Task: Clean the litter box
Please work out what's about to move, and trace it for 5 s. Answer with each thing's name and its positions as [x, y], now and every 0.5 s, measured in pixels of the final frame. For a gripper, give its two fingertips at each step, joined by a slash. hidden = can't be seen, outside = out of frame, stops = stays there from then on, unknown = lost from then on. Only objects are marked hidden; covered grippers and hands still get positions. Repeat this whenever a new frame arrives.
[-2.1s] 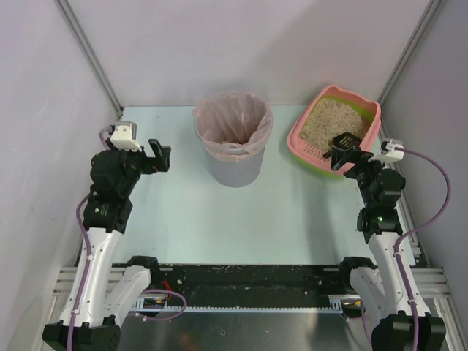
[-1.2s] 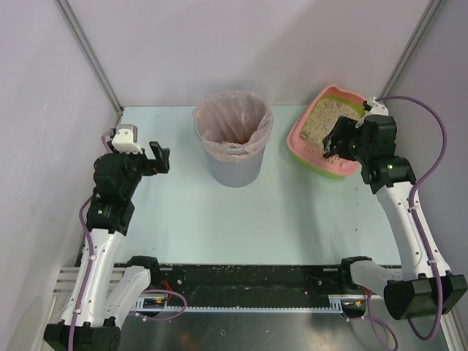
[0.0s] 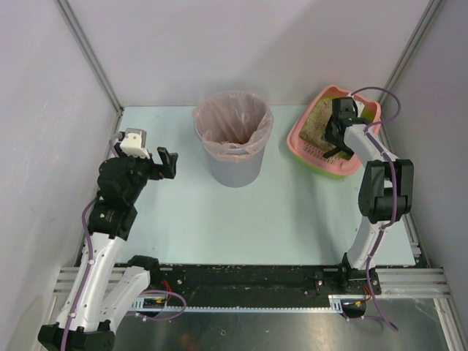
black slotted litter scoop: [344, 143] [342, 142] [340, 137] [339, 130] [331, 123] [333, 131] [338, 137] [337, 138] [338, 141] [341, 141] [344, 141]
robot's left gripper: [149, 150]/[176, 153] [150, 150]/[177, 154] [150, 150]/[177, 153] [155, 146]/[181, 150] [149, 134]/[176, 135] [150, 146]/[177, 144] [152, 142]/[178, 141] [151, 141]/[178, 141] [150, 141]/[176, 142] [149, 140]/[175, 142] [147, 138]/[174, 139]
robot's right gripper: [329, 140]/[341, 145] [326, 149]/[336, 153] [327, 149]/[332, 151] [329, 142]/[334, 144] [328, 139]/[333, 139] [328, 146]/[333, 147] [334, 143]/[338, 146] [330, 145]/[334, 148] [331, 148]/[335, 151] [332, 149]/[336, 152] [336, 149]/[340, 152]

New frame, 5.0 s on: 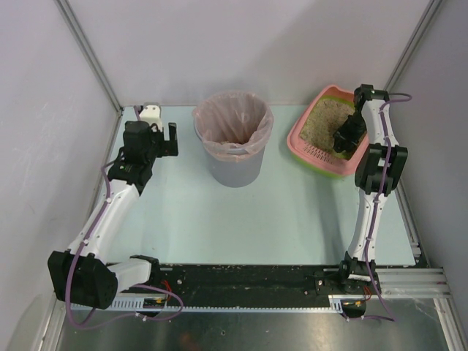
black slotted litter scoop: [344, 141] [346, 140] [348, 139] [349, 134] [340, 128] [338, 129] [342, 126] [337, 128] [334, 132] stops
robot's left gripper: [147, 138]/[174, 139] [142, 139]/[170, 139] [140, 148]/[168, 147] [148, 152]/[175, 152] [158, 163]/[183, 164] [170, 166]/[193, 170] [169, 159]/[193, 163] [165, 159]/[189, 164] [165, 159]/[189, 164] [163, 114]/[189, 118] [168, 130]/[192, 134]
robot's right gripper: [336, 149]/[340, 152] [340, 149]/[344, 151] [343, 152]/[347, 154] [344, 150]/[348, 151] [337, 141]/[341, 142] [332, 147]/[337, 147] [338, 145]/[344, 145] [334, 147]/[339, 146] [333, 152]/[338, 151] stops

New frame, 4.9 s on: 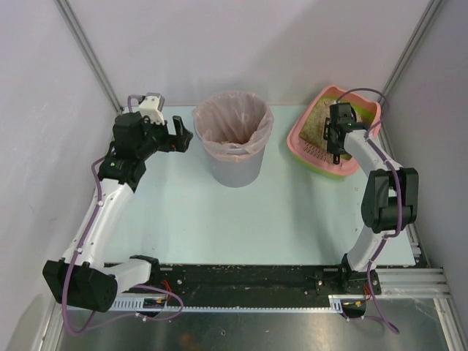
black slotted litter scoop: [335, 134] [336, 136] [334, 135] [333, 124] [318, 105] [273, 95] [254, 96] [248, 96] [244, 96] [241, 101] [238, 110]
robot's left gripper: [167, 130]/[192, 134] [169, 130]/[193, 134] [175, 130]/[196, 134] [184, 121]/[205, 125] [181, 125]/[203, 129] [177, 126]/[199, 130] [174, 126]/[196, 129] [176, 127]/[197, 130] stops
robot's right gripper: [335, 152]/[340, 153] [334, 154]/[339, 154] [335, 155]/[340, 155] [336, 143]/[342, 143] [322, 127]/[327, 126] [282, 119]/[288, 116] [269, 122]/[273, 117] [271, 117]/[274, 112] [268, 110]/[270, 105] [266, 111]/[266, 107] [263, 117]/[264, 114]

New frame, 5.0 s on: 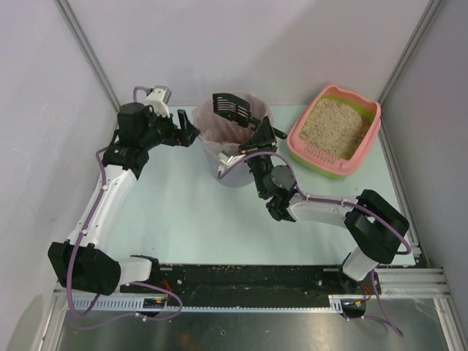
black slotted litter scoop: [238, 111] [239, 126] [255, 113] [251, 125] [250, 114] [280, 108] [324, 107] [349, 128] [345, 124] [342, 123] [342, 127]
robot's right gripper: [264, 119]/[264, 117] [265, 134]/[265, 132] [283, 121]/[283, 119] [274, 139]/[274, 136] [273, 130]/[273, 127] [285, 120]/[288, 116] [325, 129]/[331, 127] [346, 151]/[351, 152] [343, 140]/[347, 141] [340, 136]/[345, 137] [341, 140]/[346, 141]

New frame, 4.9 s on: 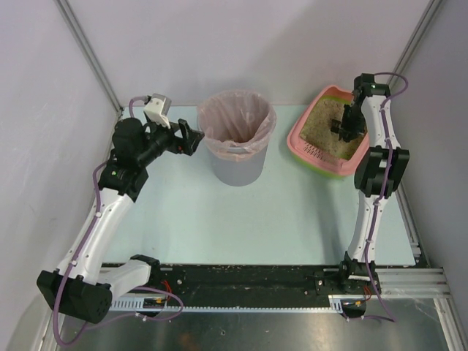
black slotted litter scoop: [342, 128] [341, 125] [340, 122] [339, 119] [337, 119] [338, 124] [332, 133] [326, 140] stops
robot's right gripper: [341, 140]/[346, 141] [340, 139]/[345, 140] [339, 139]/[344, 139] [336, 137]/[341, 137] [335, 137]/[339, 138] [337, 141]/[341, 142] [331, 151]/[335, 151] [324, 155]/[332, 157] [321, 155]/[331, 157] [323, 157]/[334, 160] [321, 153]/[331, 157]

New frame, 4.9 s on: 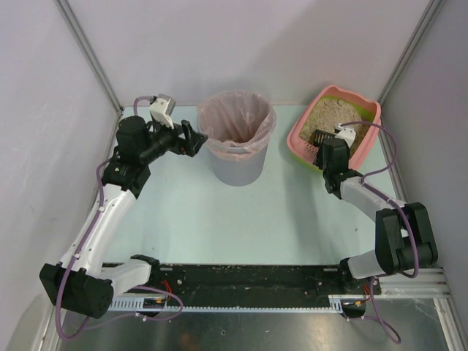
black slotted litter scoop: [324, 143] [324, 142] [325, 141] [331, 144] [337, 130] [337, 124] [335, 121] stops
robot's right gripper: [321, 155]/[331, 158] [322, 154]/[331, 157] [325, 155]/[333, 158] [332, 157]/[336, 158] [346, 129]/[350, 131] [340, 127]/[344, 129] [339, 124]/[342, 125] [332, 133]/[336, 135] [331, 134]/[335, 135] [330, 135]/[334, 136] [333, 132]/[337, 133]

